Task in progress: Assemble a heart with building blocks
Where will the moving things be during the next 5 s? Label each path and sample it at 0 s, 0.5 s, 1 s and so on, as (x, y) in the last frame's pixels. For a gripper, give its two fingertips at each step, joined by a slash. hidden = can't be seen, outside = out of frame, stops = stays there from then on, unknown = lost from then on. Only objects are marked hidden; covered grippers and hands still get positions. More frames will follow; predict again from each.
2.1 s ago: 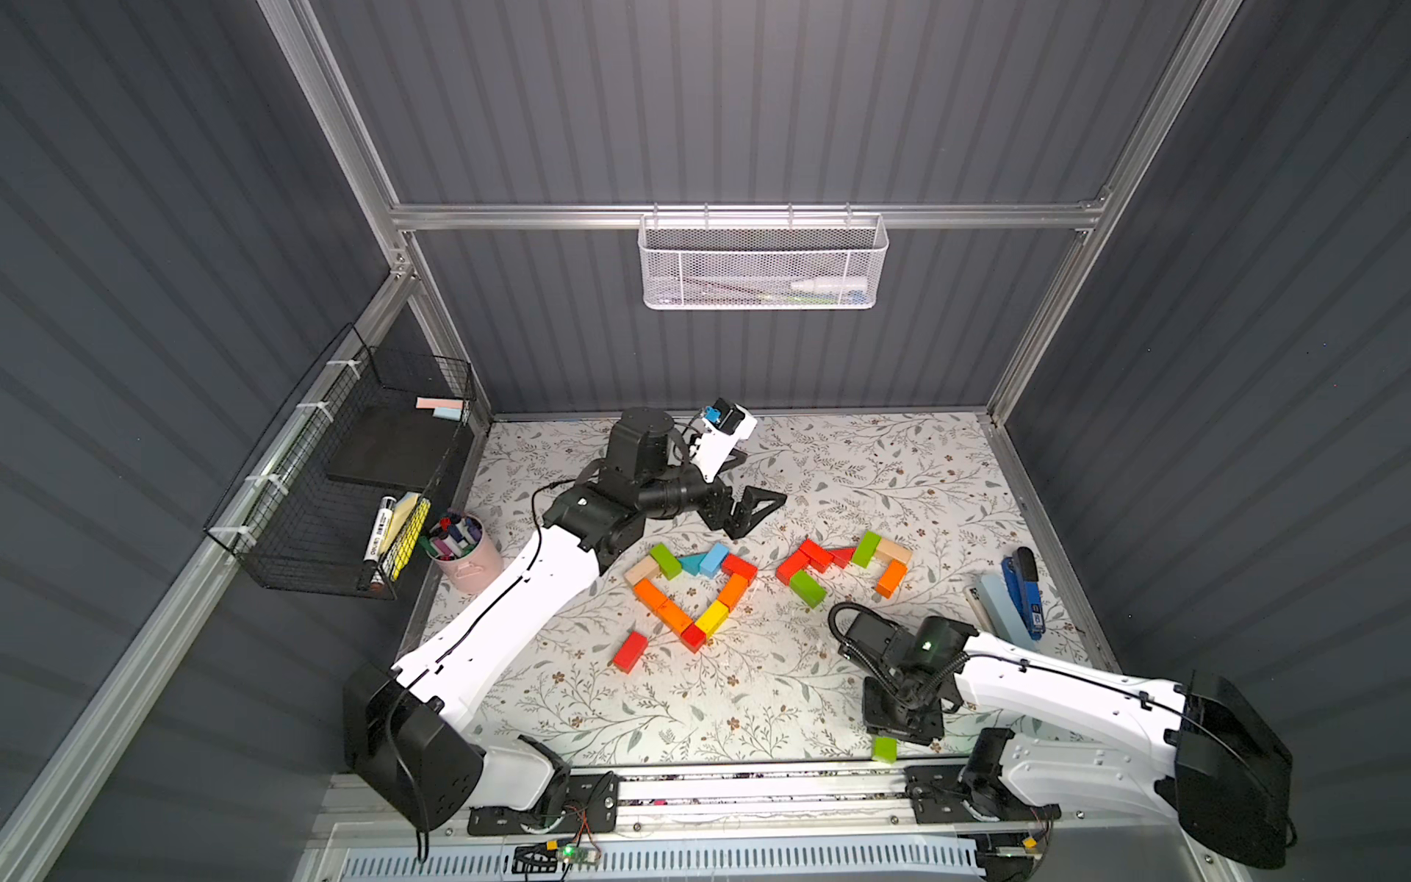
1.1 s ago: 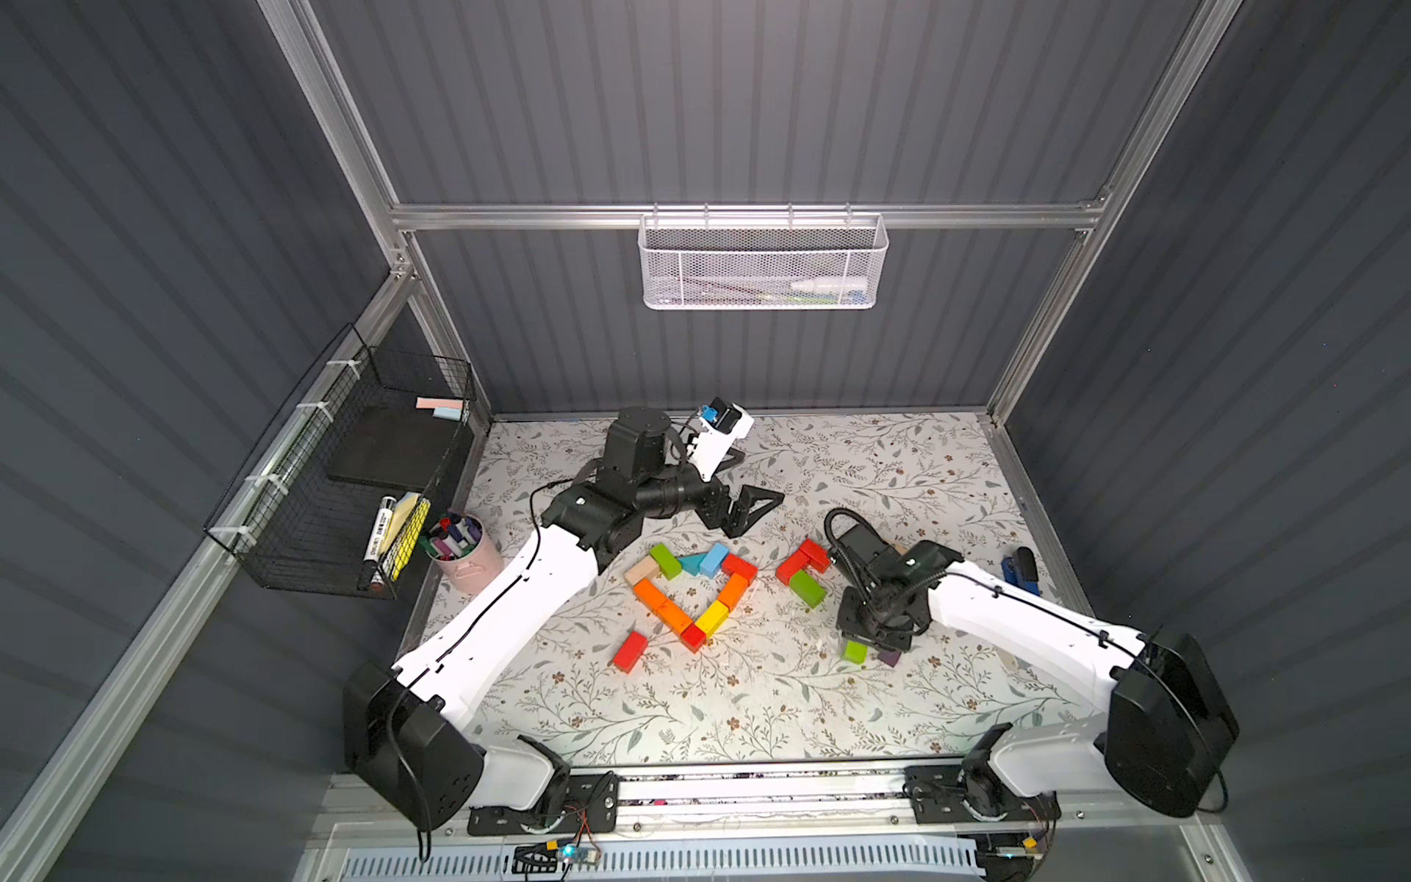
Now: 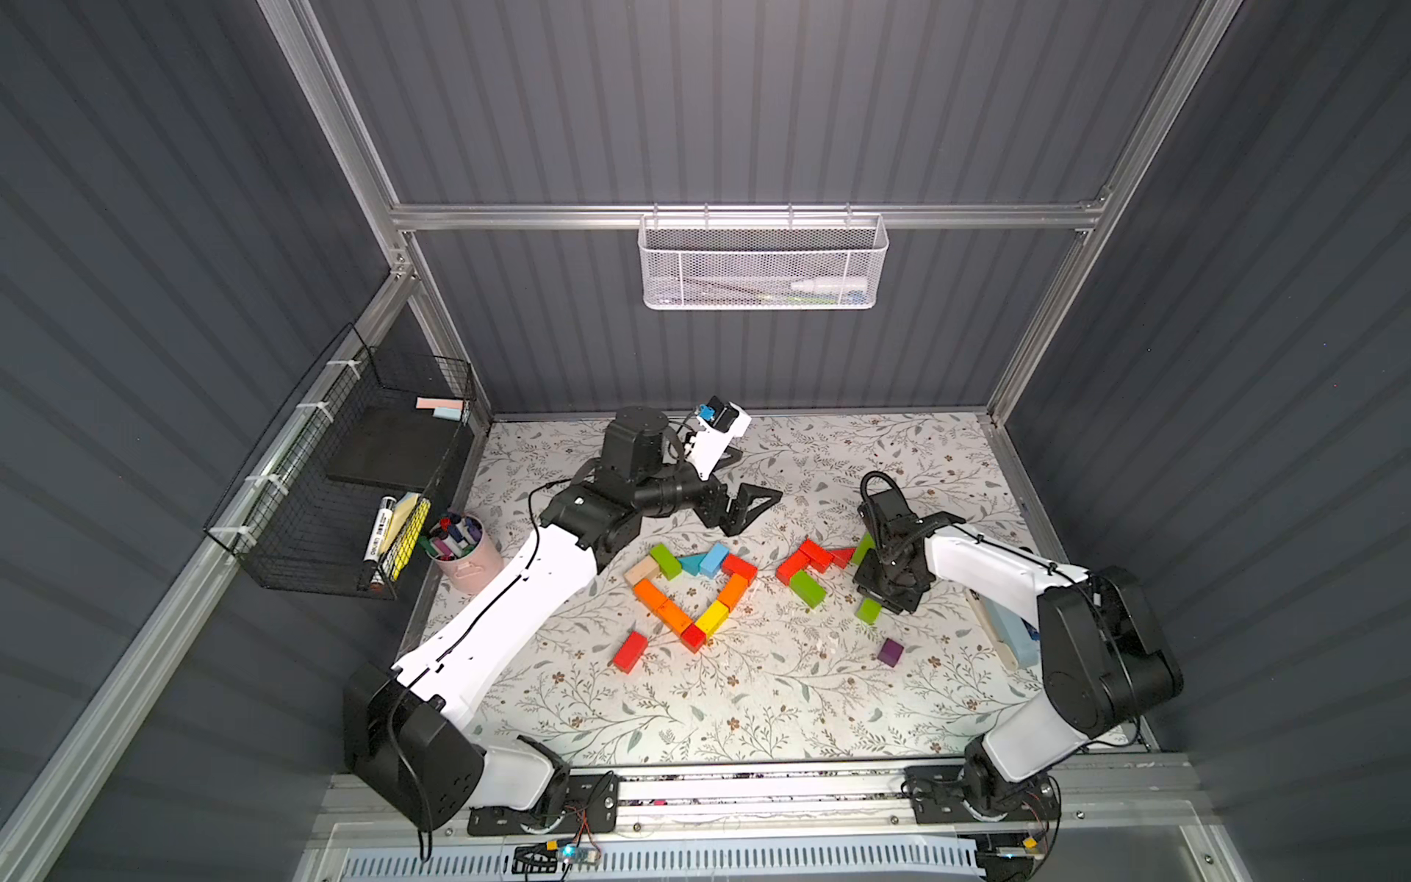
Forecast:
red rectangular block: (631, 650) (631, 650) (631, 650) (631, 650) (631, 650) (631, 650) (631, 651) (631, 652) (653, 650) (745, 616) (803, 646)
robot's left gripper: (739, 457)/(776, 492) (738, 457)/(775, 491) (737, 456)/(774, 490) (735, 455)/(773, 489) (669, 496)/(721, 511) (642, 597)/(685, 592) (619, 630)/(664, 619) (619, 647)/(659, 644) (629, 648)/(644, 648) (716, 596)/(733, 600) (804, 639)/(820, 646)
robot's right gripper: (868, 592)/(882, 600) (872, 591)/(886, 599) (873, 591)/(888, 600) (870, 590)/(894, 603) (855, 565)/(888, 574) (846, 591)/(875, 592) (846, 593)/(874, 593) (848, 599)/(876, 598) (850, 601)/(878, 600) (855, 604)/(884, 605) (895, 615)/(929, 626)

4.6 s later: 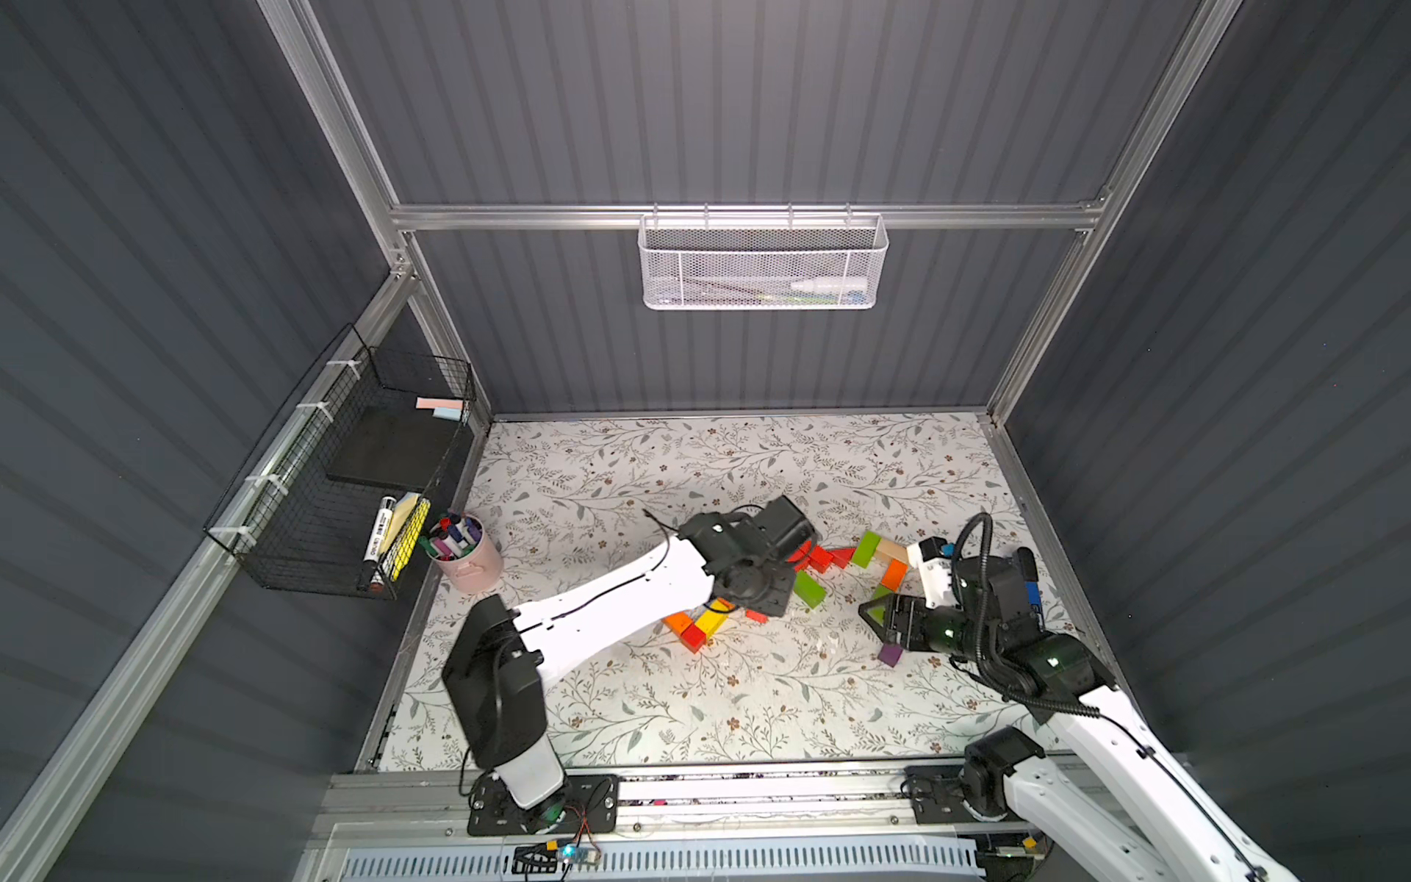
red rectangular block: (763, 609) (814, 655) (814, 655) (814, 655) (814, 655) (814, 655) (815, 655) (816, 655) (816, 655) (820, 656) (831, 639)
robot's left gripper: (755, 591)/(772, 595) (807, 642)/(823, 648) (802, 637)/(831, 649) (765, 541)/(805, 567) (736, 527)/(783, 569) stops
robot's right gripper: (862, 606)/(891, 609) (901, 614)/(936, 627) (894, 622)/(927, 635) (865, 623)/(896, 636) (813, 634)/(845, 642) (802, 645)/(832, 651) (808, 639)/(827, 639) (807, 629)/(827, 623) (813, 636)/(838, 639) (806, 645)/(828, 648) (818, 637)/(831, 632)

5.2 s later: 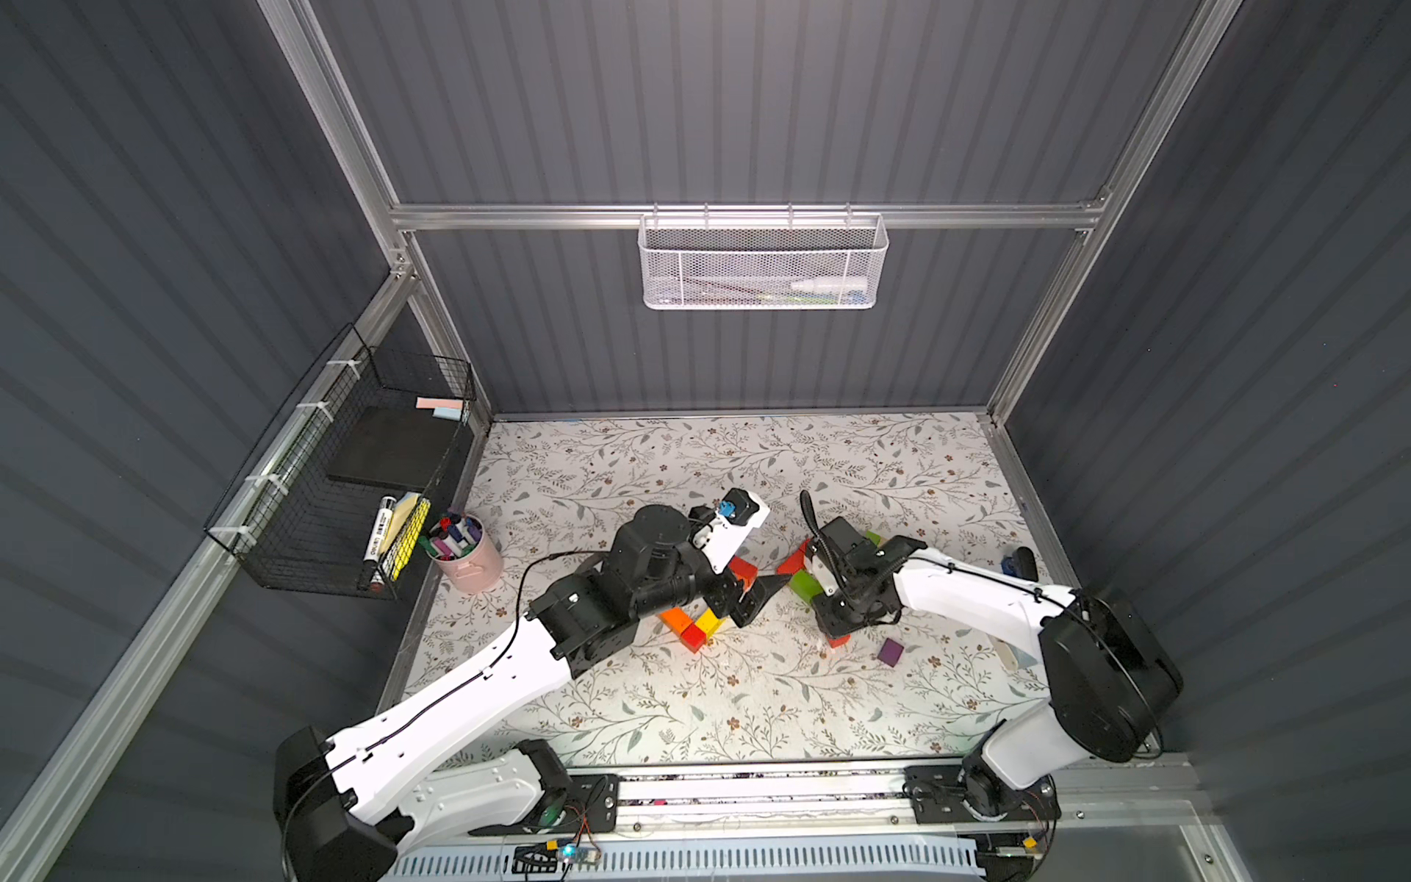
robot's right gripper: (822, 624)/(835, 619) (828, 618)/(840, 611) (825, 617)/(836, 609) (822, 615)/(835, 604) (818, 604)/(844, 588) (818, 623)/(834, 622) (821, 640)/(823, 640) (828, 630)/(830, 630) (833, 627)/(835, 627) (829, 618)/(833, 618) (893, 589)/(901, 591)

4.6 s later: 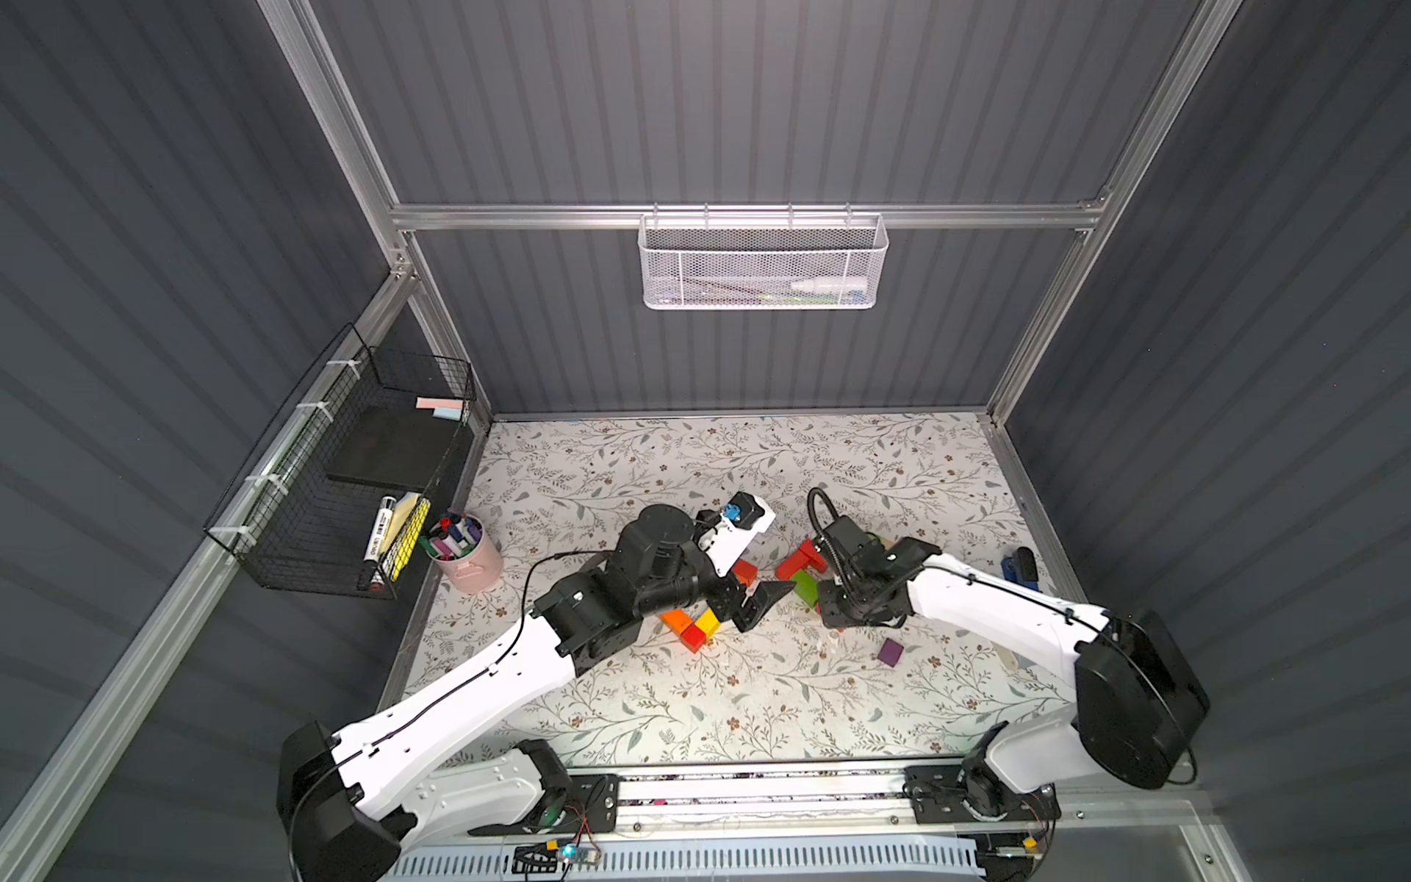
purple cube: (891, 650) (891, 650) (891, 650) (891, 650) (891, 650) (891, 650) (885, 652) (873, 641) (862, 630) stops
robot's right gripper: (835, 609)/(840, 609) (901, 590)/(909, 592) (900, 608)/(906, 609) (892, 610)/(897, 612) (891, 616)/(901, 619) (887, 638)/(913, 647) (878, 645)/(898, 652) (864, 633)/(881, 639) (852, 620)/(875, 629) (879, 636)/(885, 638) (870, 636)/(874, 637)

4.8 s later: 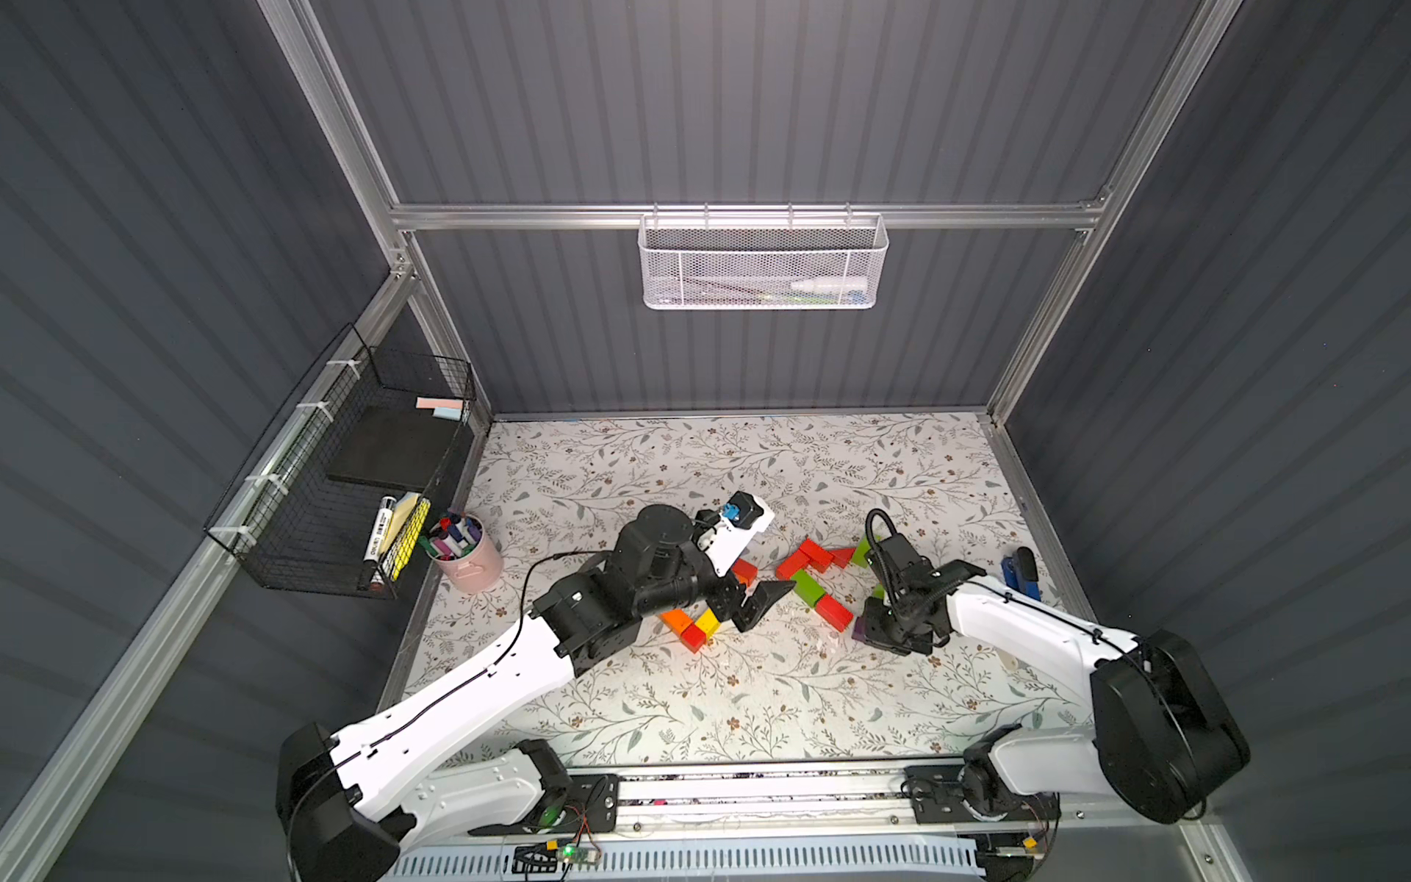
robot's left gripper: (751, 533)/(792, 582) (751, 533)/(792, 582) (752, 533)/(793, 582) (752, 533)/(793, 582) (753, 535)/(794, 583) (780, 571)/(809, 597) (793, 619)/(808, 628) (812, 629)/(824, 635) (823, 621)/(835, 628) stops
robot's right gripper: (875, 638)/(879, 639) (869, 635)/(873, 636) (860, 637)/(862, 638) (854, 630)/(856, 630) (853, 606)/(857, 606) (898, 579)/(903, 581) (906, 594)/(910, 596) (891, 596)/(895, 598) (889, 598)/(892, 599) (886, 605)/(889, 606) (880, 604)/(883, 606)

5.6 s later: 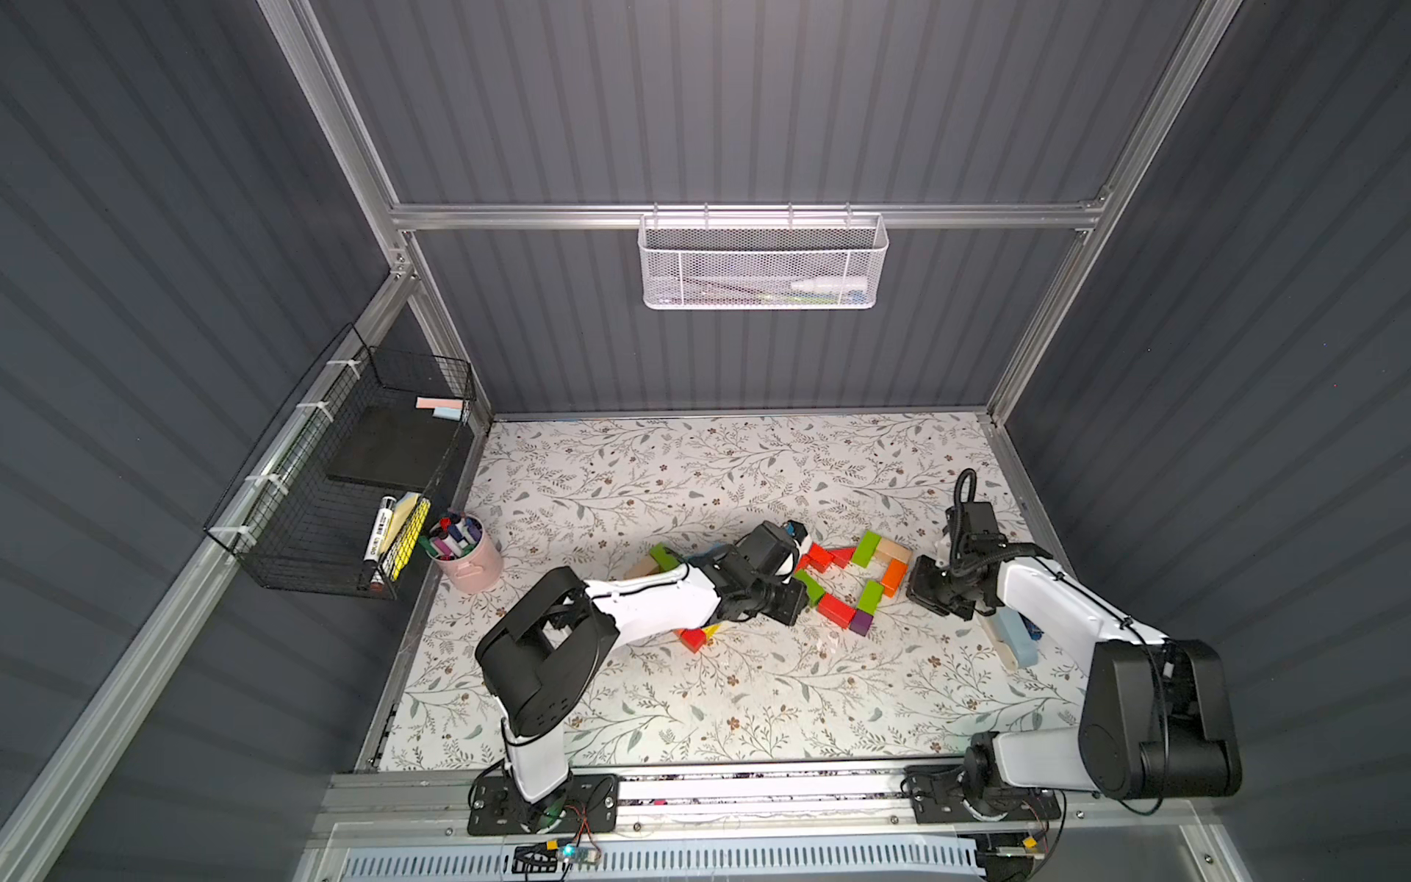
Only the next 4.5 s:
robot's right gripper: (911, 594)/(913, 595) (906, 587)/(907, 588) (901, 581)/(903, 582) (898, 579)/(900, 580) (892, 563)/(894, 564) (857, 563)/(859, 564) (861, 573)/(863, 573) stops

